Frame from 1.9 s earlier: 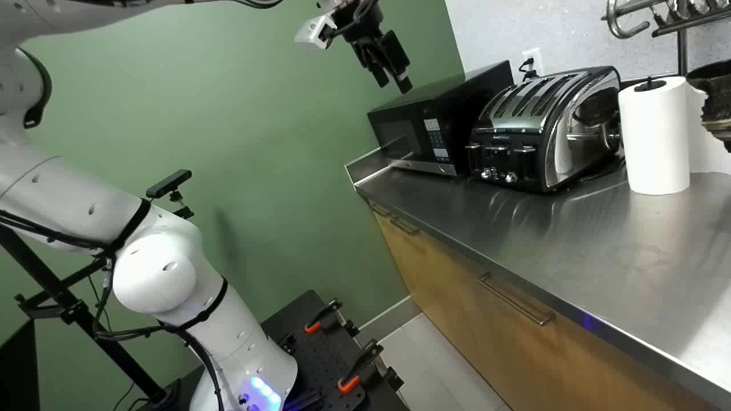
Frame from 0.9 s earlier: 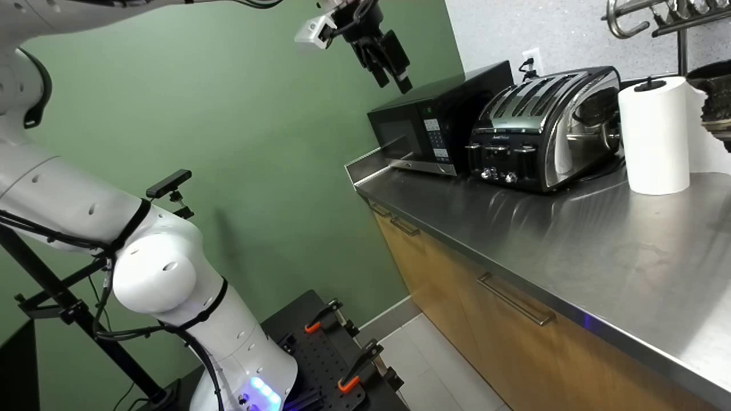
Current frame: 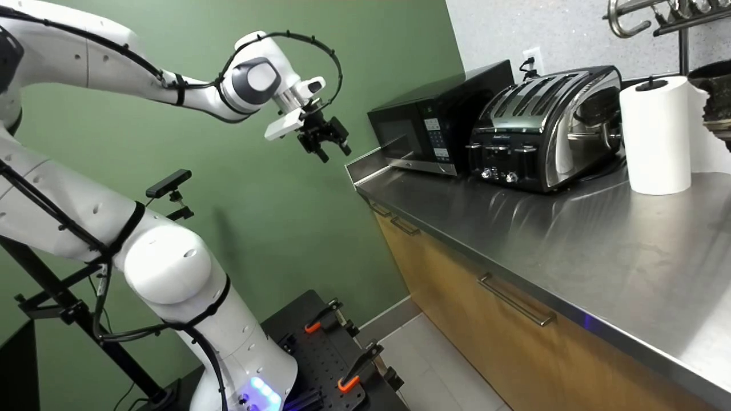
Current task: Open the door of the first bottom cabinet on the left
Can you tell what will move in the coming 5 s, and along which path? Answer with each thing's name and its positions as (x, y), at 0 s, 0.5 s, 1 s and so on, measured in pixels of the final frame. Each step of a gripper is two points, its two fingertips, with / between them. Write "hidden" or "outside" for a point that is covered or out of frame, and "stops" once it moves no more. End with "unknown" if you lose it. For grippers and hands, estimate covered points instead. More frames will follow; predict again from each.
gripper: (350, 152)/(329, 158) (340, 171)/(319, 180) (344, 177)/(325, 189) (333, 202)/(321, 219) (335, 203)/(324, 222) (336, 194)/(331, 217) (343, 195)/(348, 218) (358, 215)/(362, 237) (359, 214)/(364, 235) (362, 215)/(370, 234) (365, 215)/(374, 234)

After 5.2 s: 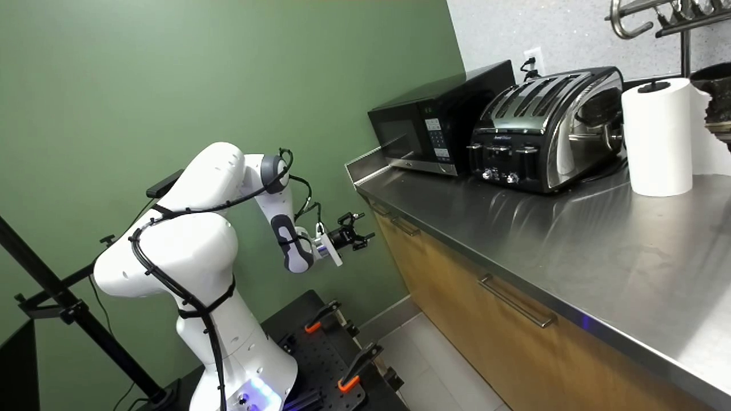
wooden cabinet door: (402, 260) (402, 260) (402, 260) (402, 260) (402, 260) (402, 260) (402, 260) (402, 260) (400, 262) (397, 264) (381, 269)
gripper: (365, 215)/(374, 234) (366, 214)/(375, 232) (367, 213)/(377, 231) (367, 213)/(377, 231) (370, 209)/(379, 226) (378, 206)/(385, 220) (383, 211)/(386, 218) (384, 213)/(385, 215) (383, 213)/(384, 216) (373, 218)/(374, 220) (342, 225)/(342, 228)

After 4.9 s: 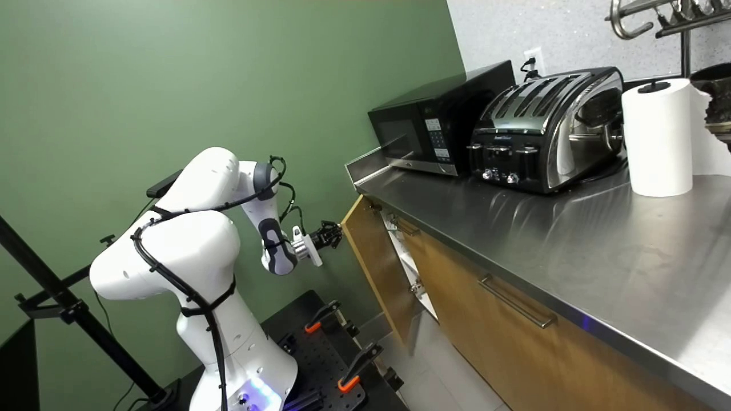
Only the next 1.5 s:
gripper: (348, 225)/(350, 227) (335, 229)/(339, 239) (319, 223)/(324, 242) (306, 204)/(309, 225)

